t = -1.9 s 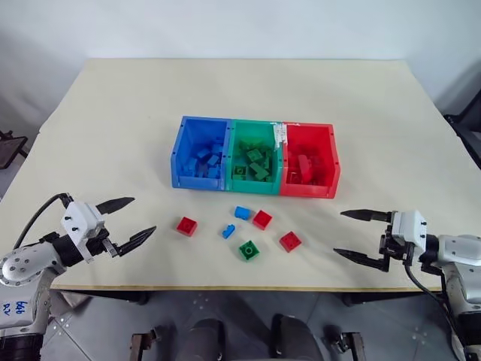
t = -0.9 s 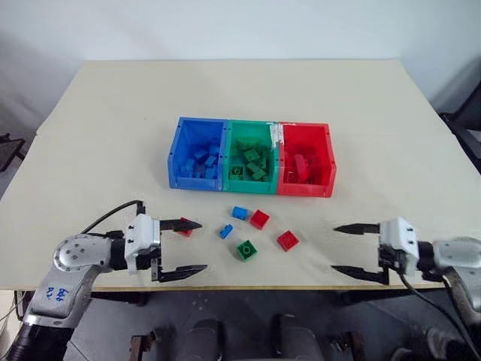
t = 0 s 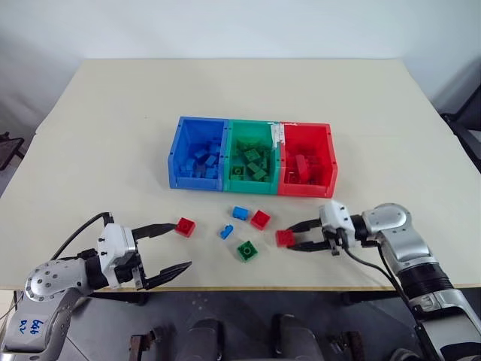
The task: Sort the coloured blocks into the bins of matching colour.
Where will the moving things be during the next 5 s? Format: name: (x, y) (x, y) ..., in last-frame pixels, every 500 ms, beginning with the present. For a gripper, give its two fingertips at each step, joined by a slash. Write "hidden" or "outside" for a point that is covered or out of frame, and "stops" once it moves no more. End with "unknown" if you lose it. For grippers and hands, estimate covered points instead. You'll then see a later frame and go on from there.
red square block: (285, 238) (299, 196) (314, 153) (307, 152) (308, 153) (310, 153) (311, 153) (313, 153) (309, 153) (307, 153) (305, 153)
red square block: (260, 220) (261, 220) (262, 220) (257, 220) (258, 220) (262, 219) (282, 193) (305, 161) (311, 146) (309, 146) (307, 145)
green square block: (247, 251) (248, 252) (249, 252) (245, 251) (245, 252) (246, 252) (248, 252) (249, 252) (246, 252) (246, 252) (231, 254)
left gripper: (177, 226)/(192, 262) (182, 214)/(198, 250) (186, 203)/(203, 238) (179, 210)/(190, 247) (157, 228)/(173, 263) (160, 226)/(178, 261) (175, 220)/(192, 256) (193, 215)/(206, 251) (191, 219)/(203, 255) (159, 238)/(172, 273) (158, 231)/(173, 265)
right gripper: (286, 229)/(286, 247) (306, 189)/(299, 212) (327, 148)/(311, 178) (333, 192)/(324, 224) (279, 204)/(272, 234) (264, 210)/(256, 228) (289, 194)/(278, 214) (322, 173)/(307, 199) (336, 203)/(330, 238) (260, 230)/(268, 268) (244, 225)/(250, 248)

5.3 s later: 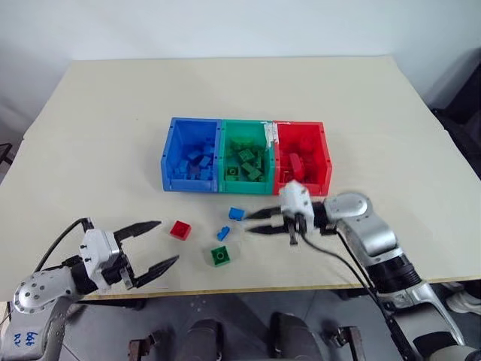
wide blue block: (236, 214) (237, 215) (235, 214) (238, 214) (240, 214) (242, 214) (243, 213) (222, 180) (192, 149) (194, 164) (194, 165)
left gripper: (162, 222)/(179, 256) (167, 223)/(183, 257) (184, 231)/(195, 269) (208, 222)/(214, 254) (233, 204)/(234, 228) (246, 202)/(246, 221) (245, 205)/(245, 221) (220, 174)/(226, 187) (188, 130)/(203, 142) (136, 175)/(154, 202) (179, 206)/(187, 242)
right gripper: (243, 217)/(245, 229) (273, 205)/(272, 225) (336, 214)/(334, 254) (339, 217)/(334, 258) (338, 219)/(331, 259) (338, 219)/(329, 259) (332, 212)/(323, 253) (325, 192)/(313, 231) (328, 172)/(310, 206) (318, 179)/(306, 216) (319, 194)/(310, 231)

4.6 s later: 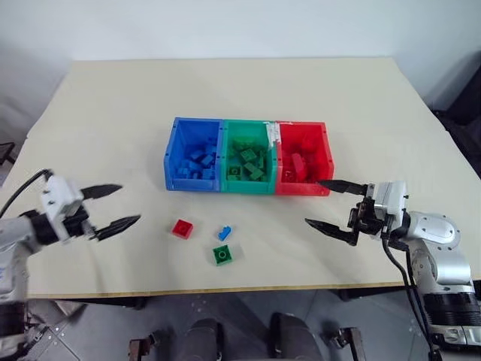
green square block: (222, 255) (222, 254) (224, 254) (224, 254) (225, 237) (245, 172) (253, 157) (256, 167) stops
narrow blue block: (224, 233) (224, 233) (227, 232) (231, 237) (234, 238) (233, 238) (230, 238) (232, 238) (234, 238) (234, 238) (227, 221)
left gripper: (123, 187)/(141, 216) (193, 211)/(199, 249) (229, 229)/(231, 268) (236, 243)/(238, 269) (241, 230)/(243, 248) (259, 164)/(265, 179) (232, 146)/(240, 173) (158, 188)/(171, 222) (163, 216)/(174, 246) (226, 226)/(230, 251) (230, 215)/(233, 227)
right gripper: (316, 181)/(304, 219) (320, 197)/(311, 234) (324, 205)/(315, 242) (326, 206)/(315, 243) (328, 203)/(316, 240) (363, 192)/(338, 223) (360, 184)/(334, 216) (326, 190)/(311, 227) (320, 205)/(310, 245) (333, 222)/(323, 263) (329, 219)/(317, 260)

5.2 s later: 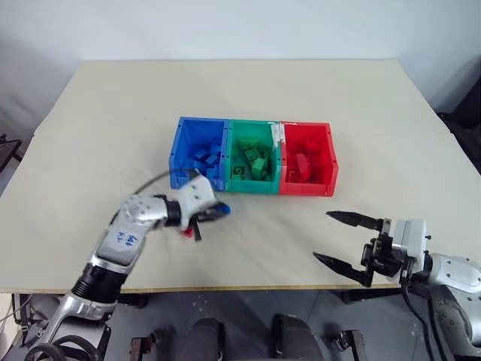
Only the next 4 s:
red square block: (186, 228) (185, 228) (181, 230) (184, 229) (183, 230) (224, 196) (292, 141) (295, 153) (292, 153)
narrow blue block: (222, 209) (205, 146) (200, 152) (203, 153) (202, 153) hidden hidden hidden (204, 153)
left gripper: (224, 204)/(227, 214) (204, 138)/(213, 147) (143, 176)/(164, 203) (141, 201)/(154, 231) (186, 210)/(183, 241) (232, 184)/(234, 207) (293, 133)/(306, 150) (304, 127)/(319, 152) (192, 151)/(204, 187)
right gripper: (325, 213)/(313, 253) (325, 192)/(304, 226) (309, 198)/(299, 236) (307, 210)/(303, 250) (318, 226)/(316, 266) (331, 218)/(319, 253) (346, 198)/(318, 223) (349, 198)/(318, 223) (320, 205)/(302, 238)

